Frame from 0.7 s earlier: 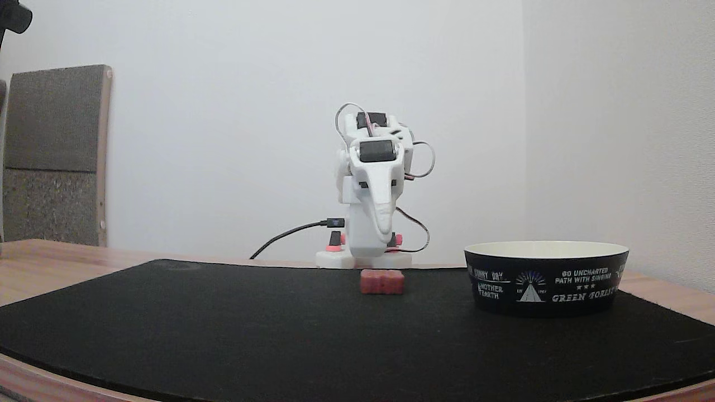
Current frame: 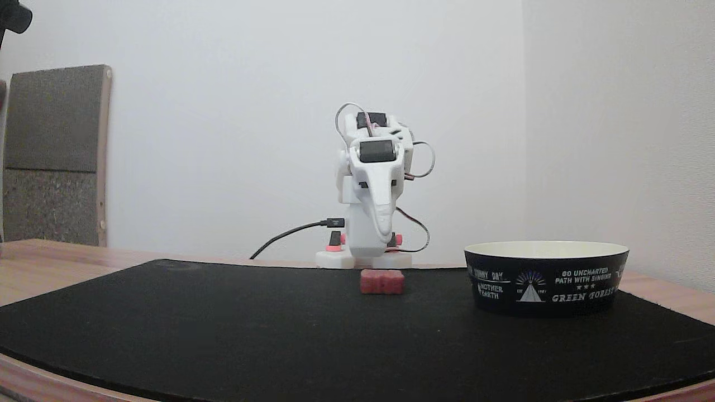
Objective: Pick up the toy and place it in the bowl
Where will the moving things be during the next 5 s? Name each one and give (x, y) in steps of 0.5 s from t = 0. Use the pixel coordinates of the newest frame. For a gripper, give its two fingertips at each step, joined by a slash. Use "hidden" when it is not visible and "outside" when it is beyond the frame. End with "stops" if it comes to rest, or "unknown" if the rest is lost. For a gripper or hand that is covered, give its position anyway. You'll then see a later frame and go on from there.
red toy block: (382, 281) (382, 281) (382, 281) (382, 281) (382, 281) (382, 281) (383, 281) (385, 273) (445, 238) (522, 200) hidden
white robot gripper: (384, 232)/(384, 240) (382, 211)/(383, 237) (380, 190)/(382, 234) (379, 196)/(380, 240) (379, 253)/(379, 263) (379, 285)/(379, 277) (383, 297)/(382, 284) (392, 286)/(390, 279) (459, 241)/(442, 246) (547, 188)/(509, 217) (493, 179)/(469, 219)

